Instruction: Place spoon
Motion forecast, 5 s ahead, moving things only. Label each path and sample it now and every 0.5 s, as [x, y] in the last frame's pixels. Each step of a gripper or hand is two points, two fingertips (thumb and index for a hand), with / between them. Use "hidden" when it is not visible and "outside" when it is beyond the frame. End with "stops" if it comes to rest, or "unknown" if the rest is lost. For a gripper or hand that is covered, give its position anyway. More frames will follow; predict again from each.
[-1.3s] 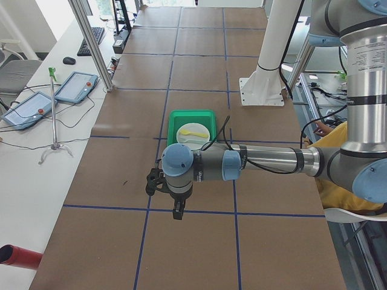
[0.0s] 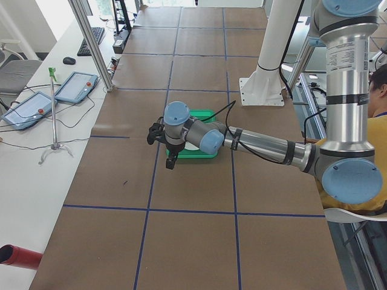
yellow plastic spoon: hidden hidden hidden [193, 134] [193, 134] [193, 134] [193, 132] [192, 130] [192, 123] stops
black robot gripper: [169, 169]/[171, 166] [177, 156]/[178, 153] [185, 143]/[185, 140] [189, 137]/[190, 134] [190, 137]/[190, 134] [190, 137]/[190, 135] [190, 134]/[190, 132] [190, 132]/[190, 130] [189, 125]/[189, 123] [189, 123]/[189, 121] [189, 122]/[189, 120]
human hand: [307, 143]/[304, 139] [306, 143]/[303, 139] [305, 143]/[302, 139] [307, 143]/[303, 137] [310, 141]/[305, 134] [314, 140]/[306, 131] [311, 141]/[304, 134] [307, 143]/[302, 138] [316, 137]/[311, 123] [316, 137]/[310, 124] [316, 138]/[309, 126]

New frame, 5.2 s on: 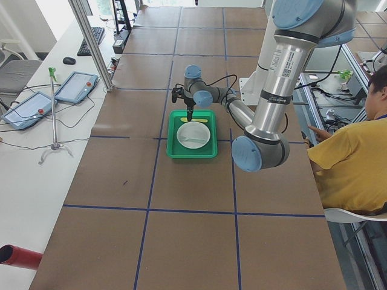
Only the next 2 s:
black robot gripper: [189, 121]/[189, 119] [180, 158]/[181, 155] [172, 194]/[173, 192] [169, 217]/[171, 214] [173, 223]/[175, 219]
human hand: [316, 138]/[308, 126] [313, 141]/[307, 132] [310, 144]/[305, 137] [311, 142]/[306, 135] [315, 137]/[310, 126]

